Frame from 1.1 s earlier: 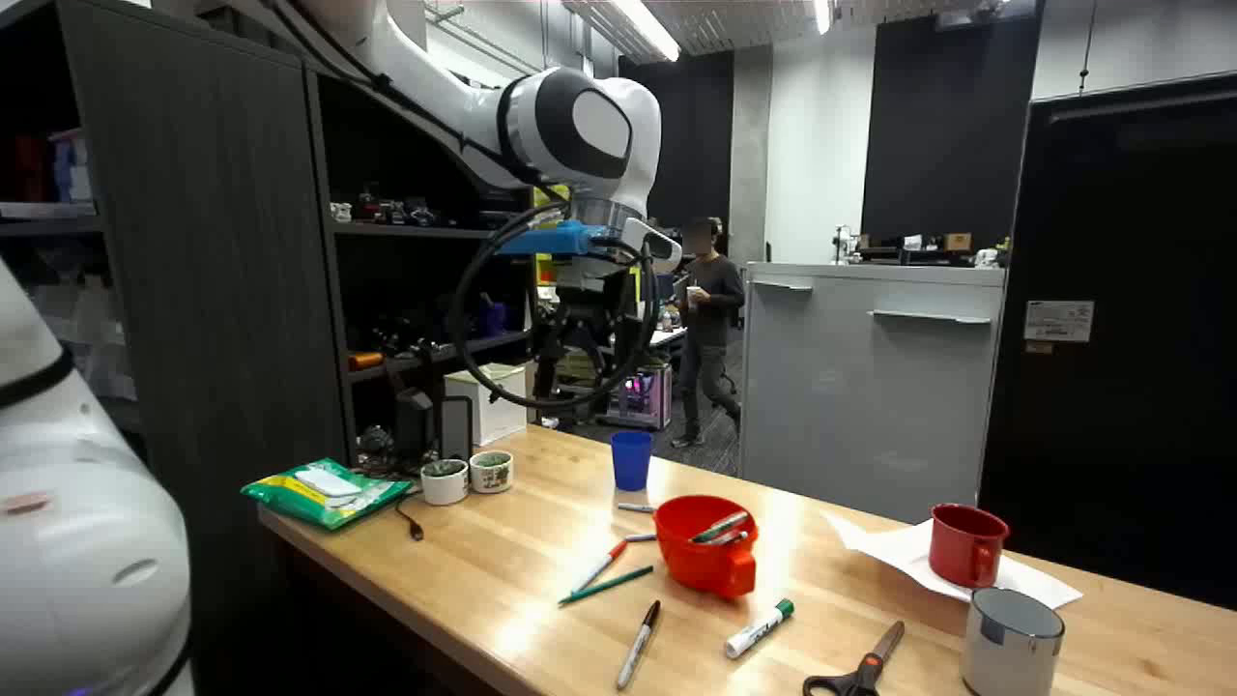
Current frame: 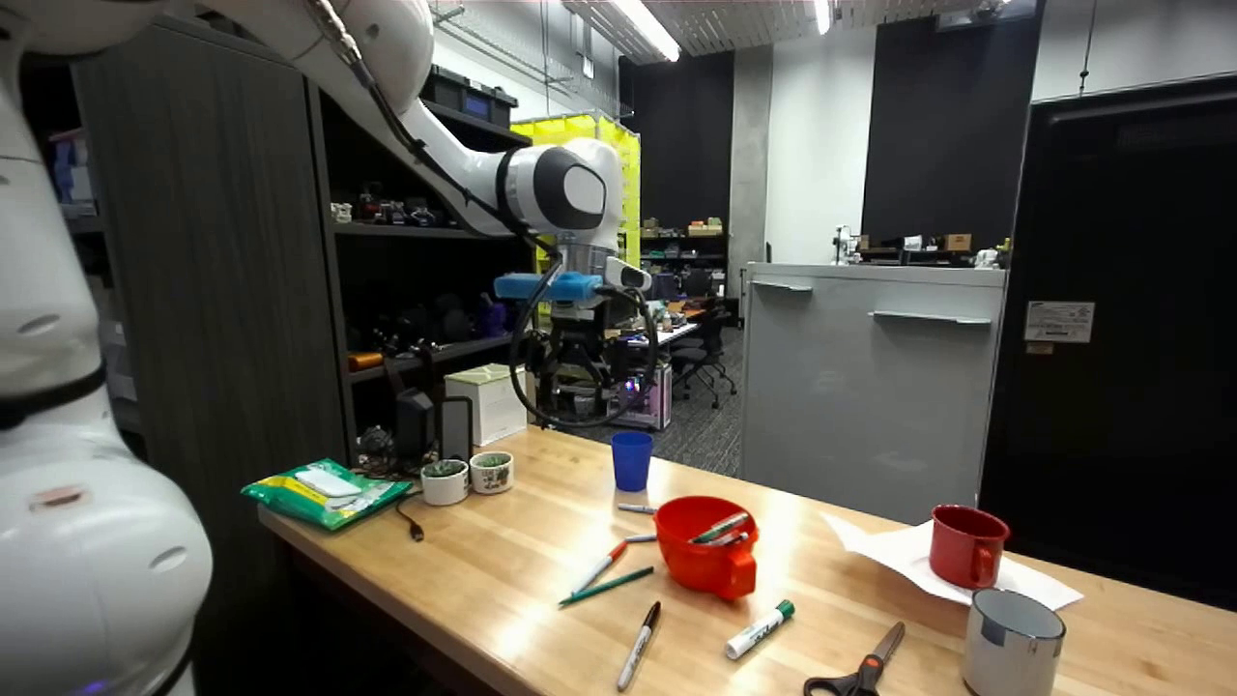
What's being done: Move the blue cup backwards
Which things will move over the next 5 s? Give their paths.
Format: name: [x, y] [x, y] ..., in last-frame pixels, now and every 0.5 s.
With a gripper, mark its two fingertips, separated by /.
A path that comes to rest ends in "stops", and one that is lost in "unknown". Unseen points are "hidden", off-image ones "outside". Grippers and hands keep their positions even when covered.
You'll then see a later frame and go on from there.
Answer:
blue plastic cup: [632, 460] [632, 460] [632, 460] [632, 460] [632, 460] [632, 460] [632, 460] [631, 460] [633, 455] [626, 446] [605, 435]
gripper: [598, 418]/[547, 408] [615, 412]/[569, 404] [618, 415]/[572, 406] [615, 423]/[572, 415] [622, 425]/[581, 417] [632, 427]/[592, 420] [635, 439]/[595, 431] [627, 446]/[605, 441] [620, 440]/[617, 439] [618, 421]/[616, 421] [617, 396]/[615, 396]

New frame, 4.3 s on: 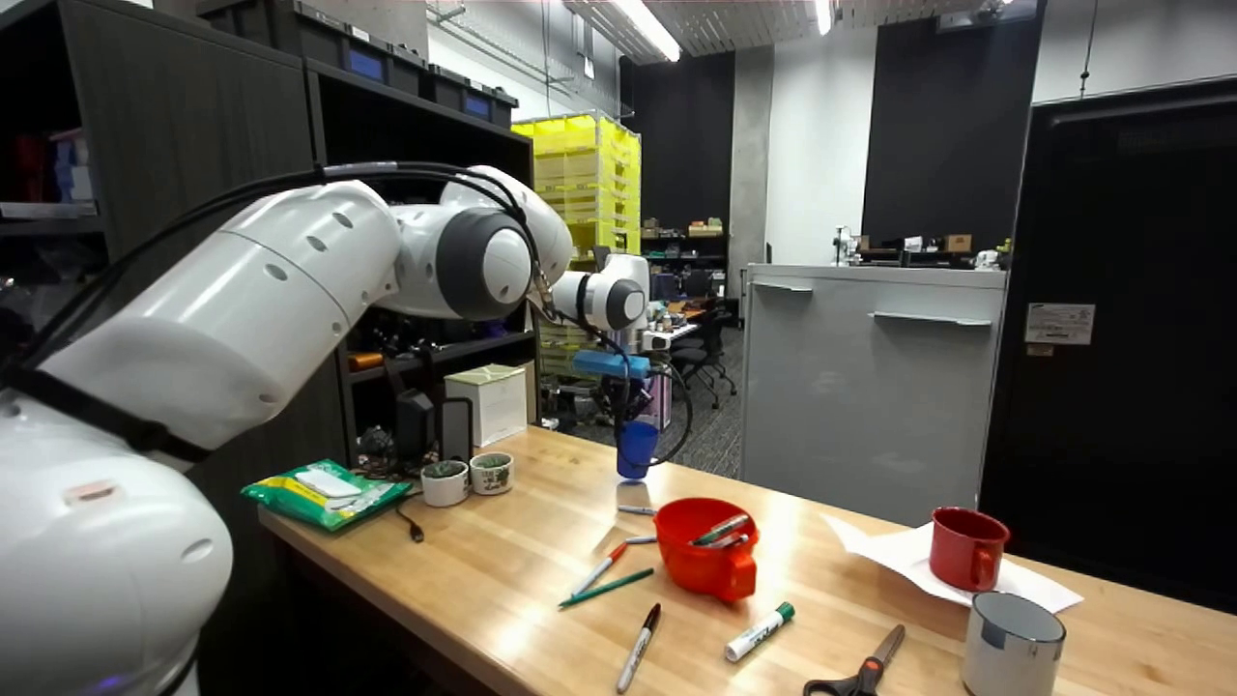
blue plastic cup: [636, 450] [615, 440] [594, 429] [571, 422] [517, 462] [489, 496] [489, 514] stops
gripper: [620, 433]/[618, 433] [619, 405]/[616, 405] [605, 391]/[603, 390] [556, 406]/[554, 406] [491, 443]/[490, 442] [482, 477]/[481, 476] [481, 491]/[480, 490] [482, 497]/[476, 492] [494, 483]/[474, 471] [528, 447]/[483, 440] [617, 417]/[562, 411]

